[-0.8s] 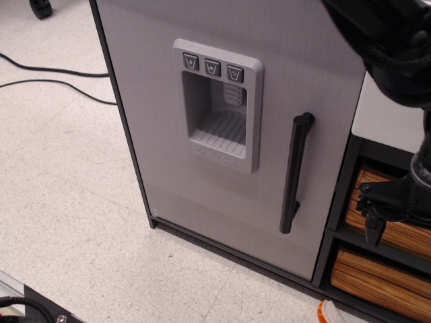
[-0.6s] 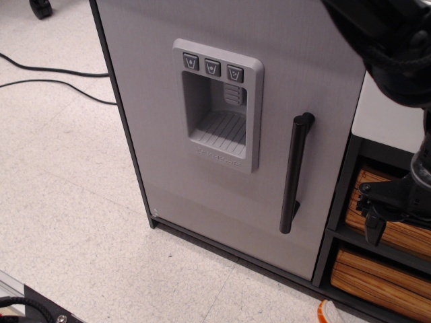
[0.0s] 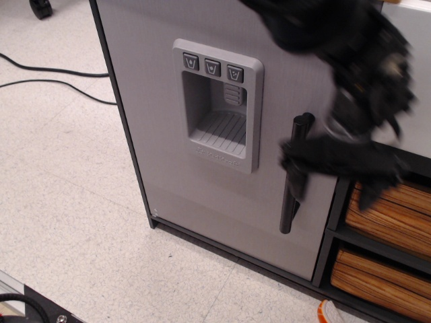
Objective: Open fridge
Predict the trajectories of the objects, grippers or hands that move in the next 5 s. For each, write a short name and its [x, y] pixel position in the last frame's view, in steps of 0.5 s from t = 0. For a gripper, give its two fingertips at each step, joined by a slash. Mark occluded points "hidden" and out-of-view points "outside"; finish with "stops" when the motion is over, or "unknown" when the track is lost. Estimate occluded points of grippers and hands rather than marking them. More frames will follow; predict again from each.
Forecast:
gray toy fridge door with black handle: [230, 122] [230, 122] [230, 122] [230, 122] [229, 123] [226, 128] [223, 133] [220, 138] [220, 139] [220, 139] [211, 144]
black robot gripper: [299, 201]/[364, 211] [258, 147]/[317, 160] [266, 134]/[319, 150] [283, 130]/[325, 145] [285, 138]/[304, 145] [290, 165]/[321, 179] [295, 192]/[338, 212] [299, 219]/[356, 246] [342, 210]/[399, 237] [346, 190]/[403, 216] [315, 159]/[368, 184]

